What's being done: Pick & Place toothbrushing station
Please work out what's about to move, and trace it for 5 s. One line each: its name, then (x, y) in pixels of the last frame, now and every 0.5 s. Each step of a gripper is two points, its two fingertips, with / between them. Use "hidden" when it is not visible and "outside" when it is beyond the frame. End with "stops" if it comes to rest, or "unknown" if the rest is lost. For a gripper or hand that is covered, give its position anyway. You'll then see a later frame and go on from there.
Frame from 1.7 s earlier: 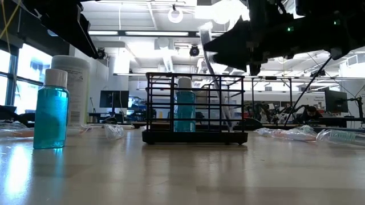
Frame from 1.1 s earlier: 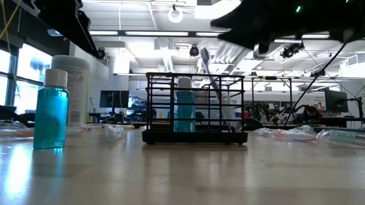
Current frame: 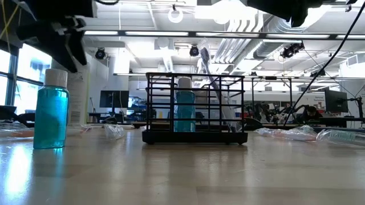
wrapped blue-grey toothbrush: (114, 132) (114, 132) (114, 132) (114, 132) (114, 132) (114, 132) (113, 132) (110, 126) (113, 85) (125, 2) (152, 1)
robot's left gripper: (87, 64)/(78, 71) (123, 81)/(113, 84) (128, 102)/(109, 106) (135, 118)/(110, 125) (127, 137)/(99, 143) (124, 142)/(90, 148) (110, 146)/(89, 148) (101, 146)/(100, 146) (110, 89)/(110, 89) outside outside
robot's right gripper: outside/(247, 3) outside/(247, 6) (240, 5)/(243, 14) (226, 22)/(233, 26) (223, 24)/(231, 29) (223, 26)/(231, 31) (223, 26)/(231, 31) (223, 27)/(231, 32) (230, 28)/(238, 32) (242, 22)/(251, 28) (249, 11)/(256, 20)

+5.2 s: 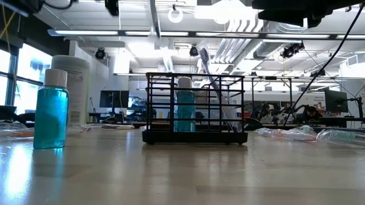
wrapped blue-grey toothbrush: (152, 1) (160, 19) (165, 36) (162, 53) (160, 67) (160, 76) (160, 80) (162, 81) (164, 82) stops
robot's left gripper: outside (159, 9)/(159, 9) (161, 18)/(161, 18) (162, 39)/(162, 39) (158, 53)/(158, 53) (159, 60)/(159, 60) (159, 63)/(159, 56) (159, 53)/(159, 43) (130, 63)/(127, 60) (133, 78)/(121, 81) (150, 108)/(137, 112)
robot's right gripper: (252, 6)/(258, 17) (252, 4)/(258, 16) outside/(256, 12) outside/(256, 11) outside/(256, 11) outside/(256, 11) outside/(256, 11) outside/(256, 12) outside/(257, 12) (248, 3)/(252, 16) (248, 5)/(252, 16)

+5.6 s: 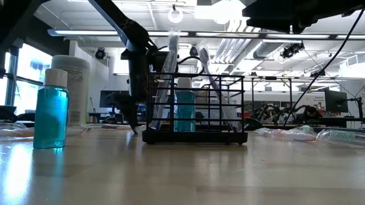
wrapped pink toothbrush: (143, 129) (136, 96) (129, 63) (122, 30) hidden (157, 20) (161, 36) (154, 47) (150, 51) (149, 50) (152, 53)
robot's left gripper: (144, 137)/(128, 139) (126, 141)/(125, 141) (105, 109)/(104, 109) (133, 25)/(132, 25) outside outside (169, 19)/(169, 18) (156, 34)/(156, 33) (153, 39)/(153, 38) (154, 35)/(154, 33) (162, 49)/(161, 46)
robot's right gripper: (241, 15)/(246, 24) (242, 16)/(246, 26) (249, 9)/(251, 20) (251, 6)/(253, 18) (255, 2)/(256, 15) outside/(259, 13) outside/(260, 13) outside/(260, 13) outside/(258, 14) stops

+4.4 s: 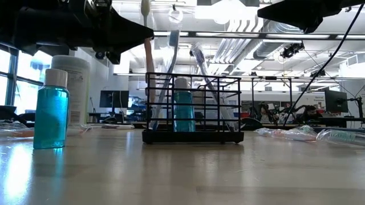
wrapped pink toothbrush: (149, 49) (151, 52) (153, 55) (153, 59) (155, 78) stops
robot's left gripper: (153, 36)/(153, 34) (161, 49)/(161, 46) (162, 52)/(161, 42) (161, 58)/(162, 43) (162, 68)/(165, 52) (165, 48)/(161, 34) (161, 30)/(156, 14) (157, 26)/(151, 10) (153, 20)/(147, 10) (140, 12)/(132, 2) (138, 21)/(130, 12)
robot's right gripper: outside/(258, 14) outside/(258, 15) outside/(258, 15) outside/(258, 15) outside/(258, 16) (260, 0)/(259, 18) outside/(260, 15) (268, 5)/(270, 15) (287, 53)/(282, 68) outside/(351, 90) outside/(355, 126)

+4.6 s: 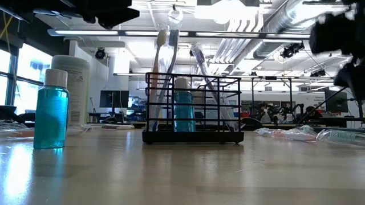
wrapped green toothbrush: (356, 138) (356, 139) (355, 139) (353, 140) (350, 131) (306, 56) (260, 20) hidden (228, 10) (217, 52) (214, 81)
robot's left gripper: (140, 13)/(132, 3) (138, 24)/(129, 14) (134, 35)/(125, 23) (131, 43)/(121, 32) (128, 47)/(115, 33) (128, 46)/(115, 33) (129, 45)/(117, 34) (128, 45)/(114, 32) (128, 46)/(115, 33) stops
robot's right gripper: outside/(360, 102) outside/(356, 134) outside/(364, 152) outside/(359, 155) (352, 146)/(352, 146) (277, 47)/(277, 47) (252, 3)/(252, 3) outside outside (218, 33)/(218, 33) (210, 60)/(210, 60)

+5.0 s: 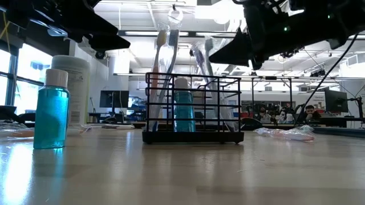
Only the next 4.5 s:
wrapped green toothbrush: (214, 81) (215, 85) stops
robot's right gripper: (210, 60)/(210, 60) (210, 58)/(210, 58) (212, 71)/(212, 71) (212, 73)/(212, 73) (214, 63)/(216, 63) (226, 35)/(232, 38) (264, 9)/(273, 15) (276, 2)/(285, 5) (269, 2)/(274, 4) (245, 13)/(247, 13)

